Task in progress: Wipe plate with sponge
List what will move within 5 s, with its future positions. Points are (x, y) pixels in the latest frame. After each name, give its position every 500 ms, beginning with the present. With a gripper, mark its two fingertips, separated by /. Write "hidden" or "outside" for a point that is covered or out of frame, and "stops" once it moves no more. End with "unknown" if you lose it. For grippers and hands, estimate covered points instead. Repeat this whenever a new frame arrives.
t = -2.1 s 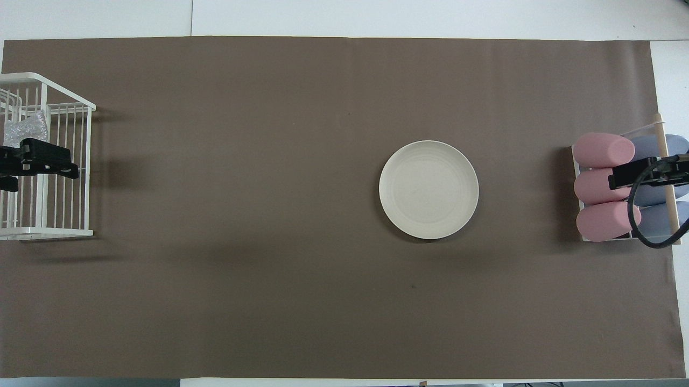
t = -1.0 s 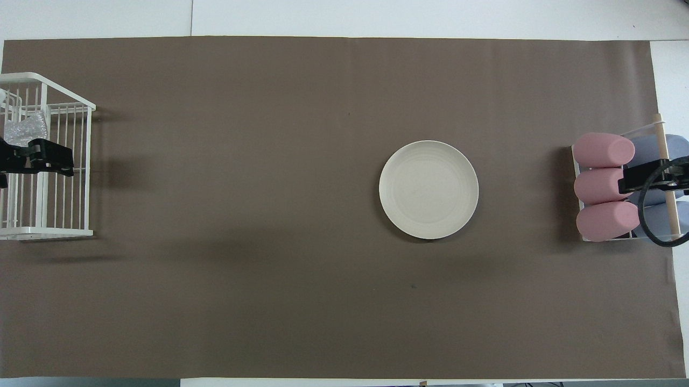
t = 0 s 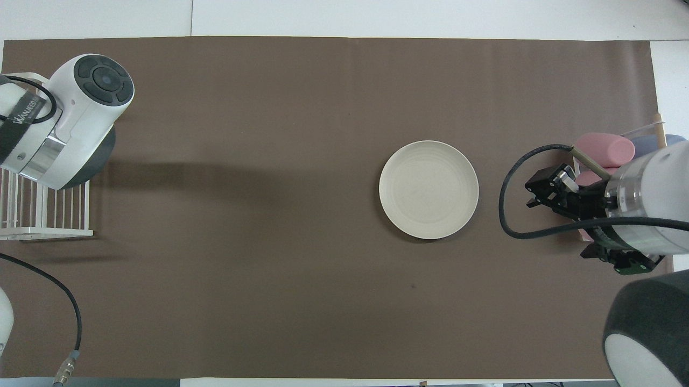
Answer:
silver mesh sponge: hidden hidden hidden hidden (61, 151) (126, 164) (202, 191) (260, 222) hidden hidden hidden
robot's left gripper: (68, 135)/(9, 130) (54, 134)/(1, 129) (30, 132)/(26, 132) (26, 124)/(23, 124) (71, 139)/(68, 140) (109, 146)/(108, 148) (187, 178)/(186, 180) (257, 219)/(257, 220) (272, 228)/(272, 228) stops
robot's right gripper: (586, 247)/(534, 202) (525, 251)/(494, 199) (491, 257)/(465, 203) (432, 276)/(418, 218) (424, 281)/(411, 223) (395, 265)/(390, 207) (324, 265)/(317, 209) (302, 249)/(297, 194) (299, 254)/(294, 201) (304, 264)/(297, 212) (297, 257)/(292, 222)

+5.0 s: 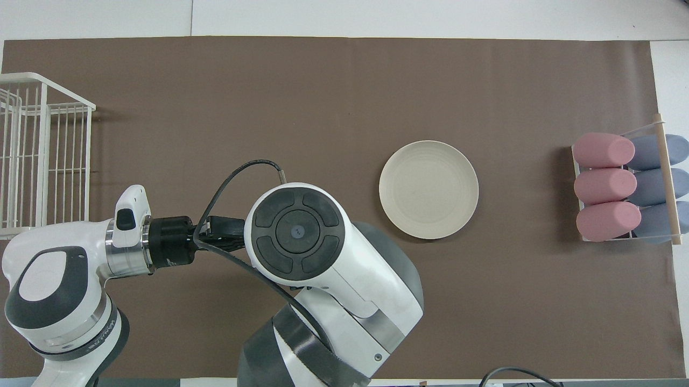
silver mesh sponge: hidden hidden hidden (358, 196) (387, 213) (402, 214) (432, 202) (427, 205) (413, 210) (432, 202) (425, 205)
robot's left gripper: (272, 228)/(272, 229) (274, 232)/(274, 233) (264, 225)/(266, 237) (257, 220)/(253, 234) (238, 237)/(220, 243) (211, 234)/(188, 238) (210, 232)/(187, 238) (210, 228)/(186, 236) stops
robot's right gripper: (297, 257)/(292, 222) (295, 241)/(294, 235) (298, 240)/(297, 235) (374, 188)/(373, 184) (398, 207)/(397, 204) (415, 208)/(413, 205) (443, 194)/(441, 191) (441, 195)/(439, 192) (420, 204)/(419, 201) (446, 190)/(444, 187) (435, 194)/(433, 191)

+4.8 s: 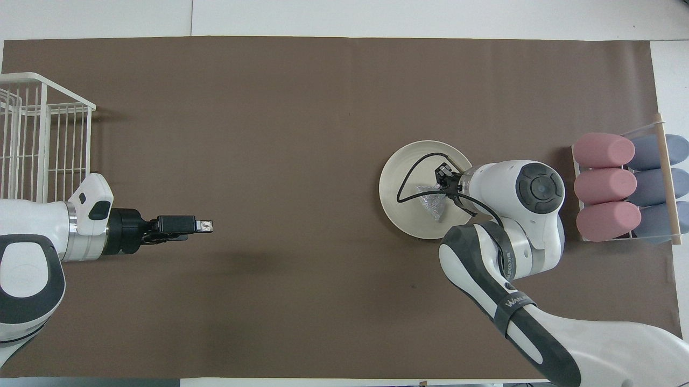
silver mesh sponge: (436, 201) (411, 211) (383, 212) (355, 217) (342, 245) (328, 263) (323, 268) (322, 269) (321, 269) (317, 255) (302, 244)
robot's left gripper: (209, 225)/(186, 233) (209, 225)/(186, 233) (209, 224)/(186, 232) (212, 224)/(188, 232) (253, 220)/(244, 231) (283, 238)/(280, 247) (299, 251)/(293, 258) (310, 258)/(308, 261) (308, 258)/(308, 259) (303, 247)/(303, 248) (290, 236)/(289, 237)
robot's right gripper: (445, 190)/(443, 188) (417, 202)/(415, 199) (410, 198)/(408, 195) (363, 214)/(361, 211) (360, 242)/(358, 237) (343, 262)/(342, 257) (338, 267)/(336, 262) (338, 267)/(337, 262) (339, 273)/(334, 257) (392, 267)/(356, 226) (515, 201)/(468, 175)

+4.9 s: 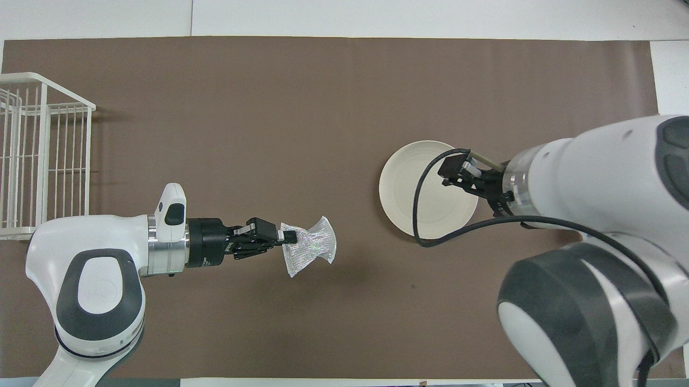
silver mesh sponge: (308, 245) (265, 235) (204, 231) (169, 228) hidden hidden hidden hidden (26, 157) stops
robot's left gripper: (294, 235)/(293, 236) (259, 225)/(257, 226) (209, 216)/(207, 217) (132, 202)/(129, 202) (47, 179)/(44, 179) (22, 142)/(20, 141) (25, 143)/(22, 143) (33, 145)/(30, 145) (37, 145)/(31, 144) (59, 144)/(12, 141) (67, 144)/(12, 141)
robot's right gripper: (497, 208)/(451, 180) (587, 181)/(536, 168) (605, 178)/(552, 178) (649, 163)/(594, 173) (653, 168)/(594, 169) (659, 165)/(601, 167) (679, 162)/(621, 164) (673, 161)/(615, 164) (672, 161)/(614, 163) (666, 159)/(607, 162) (666, 159)/(607, 161)

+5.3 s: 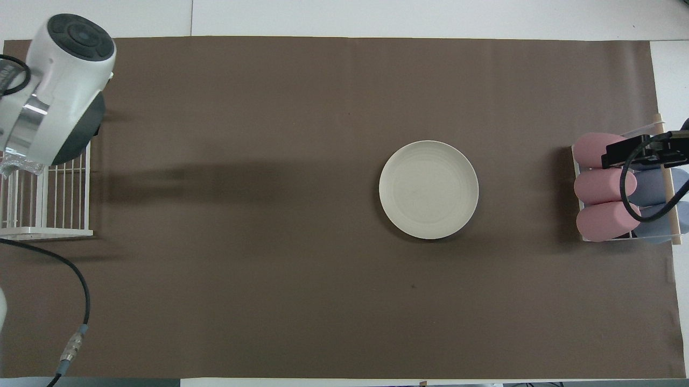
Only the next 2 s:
robot's left gripper: (66, 139)/(6, 143) (68, 139)/(6, 155) (44, 174)/outside (81, 184)/(25, 194) (72, 186)/(13, 196)

